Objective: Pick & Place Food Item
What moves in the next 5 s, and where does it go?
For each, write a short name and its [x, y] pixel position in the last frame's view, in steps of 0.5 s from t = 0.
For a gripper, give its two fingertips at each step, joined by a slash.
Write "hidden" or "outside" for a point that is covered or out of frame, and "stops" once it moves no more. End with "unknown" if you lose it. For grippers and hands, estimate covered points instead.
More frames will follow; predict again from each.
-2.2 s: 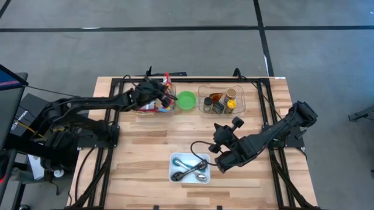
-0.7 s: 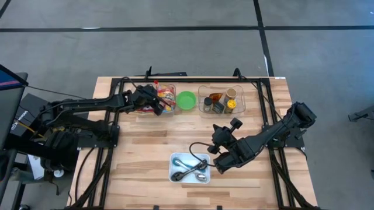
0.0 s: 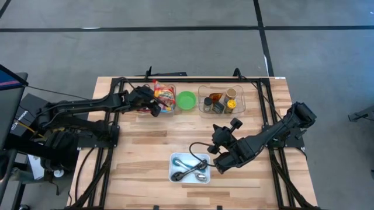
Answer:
robot's left gripper: [155, 97]/[160, 101] [155, 90]/[159, 94] [167, 82]/[168, 83] [162, 91]/[162, 91] [164, 96]/[164, 96] [163, 97]/[163, 97] [167, 95]/[167, 95] stops
robot's right gripper: [214, 124]/[214, 124] [214, 125]/[214, 125] [214, 124]/[214, 124] [214, 124]/[214, 124] [214, 125]/[214, 124] [214, 125]/[214, 125] [214, 124]/[214, 124] [213, 122]/[213, 122] [213, 121]/[213, 121] [192, 151]/[192, 151] [176, 138]/[176, 138]

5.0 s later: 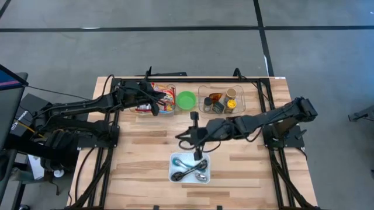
robot's left gripper: [166, 94]/[166, 94] [166, 94]/[166, 94] [166, 94]/[166, 94] [166, 94]/[166, 94] [166, 94]/[166, 94] [166, 94]/[166, 94] [165, 93]/[165, 93] [146, 88]/[146, 88] [125, 91]/[125, 91] [112, 92]/[112, 92] [125, 93]/[125, 93]
robot's right gripper: [176, 138]/[176, 138] [190, 126]/[190, 126] [207, 103]/[207, 103] [235, 95]/[235, 95] [255, 98]/[255, 98] [255, 106]/[255, 106] [243, 111]/[243, 111] [238, 115]/[238, 115] [236, 117]/[236, 117] stops

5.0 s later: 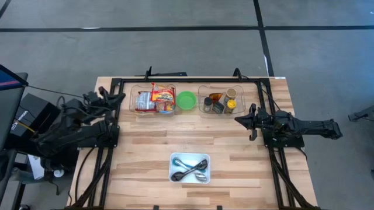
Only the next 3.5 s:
robot's left gripper: [125, 93]/[125, 93] [138, 98]/[138, 98] [142, 102]/[142, 102] stops

